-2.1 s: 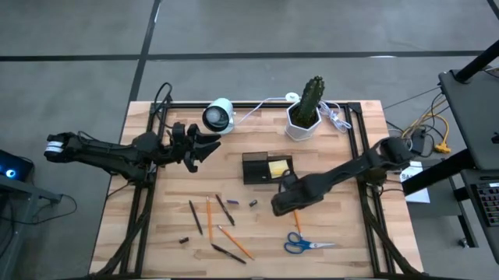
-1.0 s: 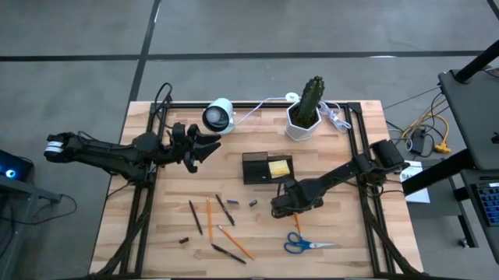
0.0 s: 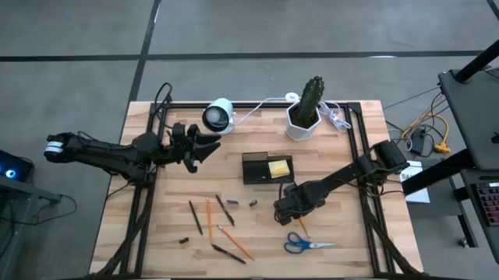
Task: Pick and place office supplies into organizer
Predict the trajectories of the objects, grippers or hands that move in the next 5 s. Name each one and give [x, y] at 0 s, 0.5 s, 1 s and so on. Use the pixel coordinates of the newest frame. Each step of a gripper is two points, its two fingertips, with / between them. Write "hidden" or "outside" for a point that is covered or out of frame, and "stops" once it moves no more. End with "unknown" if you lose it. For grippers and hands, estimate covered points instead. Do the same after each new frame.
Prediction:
orange pencil: [299, 215] [296, 217] [292, 216] [282, 207] [271, 191] [264, 175] [260, 159] [256, 143] [259, 145] [261, 146] [260, 149]
robot's right gripper: [297, 215]/[298, 215] [294, 216]/[295, 216] [291, 215]/[292, 215] [280, 205]/[280, 205] [265, 190]/[266, 189] [257, 166]/[257, 166] [253, 150]/[253, 149] [254, 140]/[255, 140] [258, 141]/[258, 141] [259, 143]/[259, 143] [258, 146]/[258, 146]

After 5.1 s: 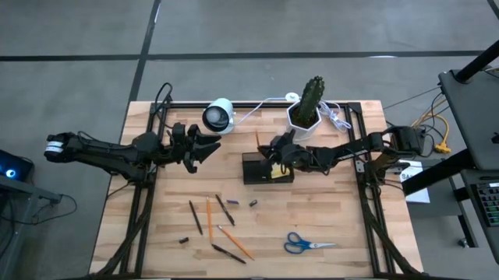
orange pencil: [260, 149] [257, 151] [249, 151] [246, 154] stops
robot's right gripper: [257, 148]/[258, 148] [255, 148]/[255, 148] [246, 148]/[246, 148] [242, 150]/[242, 150] [242, 155]/[243, 155] [244, 157]/[244, 157] [243, 157]/[244, 156] [243, 159]/[244, 155] [243, 158]/[244, 155] [245, 160]/[246, 155] [263, 172]/[264, 165]

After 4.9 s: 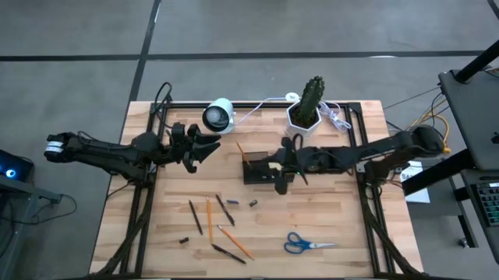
blue-handled scissors: [305, 244] [305, 244] [305, 244] [305, 244] hidden hidden hidden hidden hidden hidden [295, 229]
robot's right gripper: [260, 168]/[261, 162] [274, 197]/[275, 191] [286, 223]/[287, 216] [292, 246]/[292, 238] [294, 249]/[294, 242] [294, 248]/[294, 241] [293, 247]/[293, 240] [293, 245]/[293, 242] [294, 246]/[294, 242] [292, 244]/[292, 241] [285, 232]/[285, 228]

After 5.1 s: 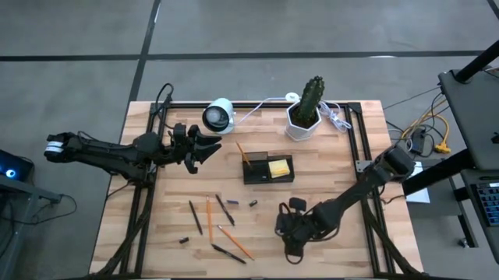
blue-handled scissors: [295, 229] [284, 205] [274, 188] [267, 180] [264, 170] [260, 160] [258, 152] [257, 144] [256, 145] [253, 145] [250, 145]
robot's right gripper: [283, 229]/[283, 226] [274, 203]/[275, 200] [265, 188]/[266, 185] [258, 179]/[259, 177] [255, 167]/[257, 164] [253, 154]/[254, 151] [251, 145]/[253, 142] [249, 137]/[251, 134] [249, 137]/[251, 134] [246, 136]/[248, 134] [241, 137]/[243, 135]

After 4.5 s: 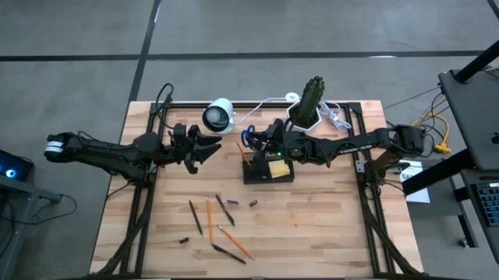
blue-handled scissors: [253, 145] [250, 145] [247, 145] [244, 145] [243, 146] [243, 147] [242, 148] [241, 149] [242, 151] stops
robot's right gripper: [246, 136]/[248, 134] [241, 137]/[243, 135] [240, 139]/[241, 136] [239, 138]/[240, 135] [239, 136]/[240, 133] [239, 137]/[239, 134] [235, 141]/[236, 139] [235, 142]/[236, 139] [237, 144]/[237, 141] [236, 147]/[237, 144] [235, 149]/[236, 147]

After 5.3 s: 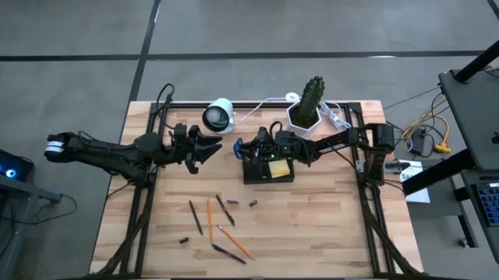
robot's right gripper: [237, 149]/[238, 147] [238, 151]/[239, 148] [238, 150]/[239, 148] [239, 152]/[240, 149] [239, 153]/[240, 149] [238, 152]/[240, 147] [239, 154]/[240, 149] [243, 174]/[242, 167] [253, 195]/[250, 188] [259, 206]/[256, 199] [252, 211]/[249, 205]

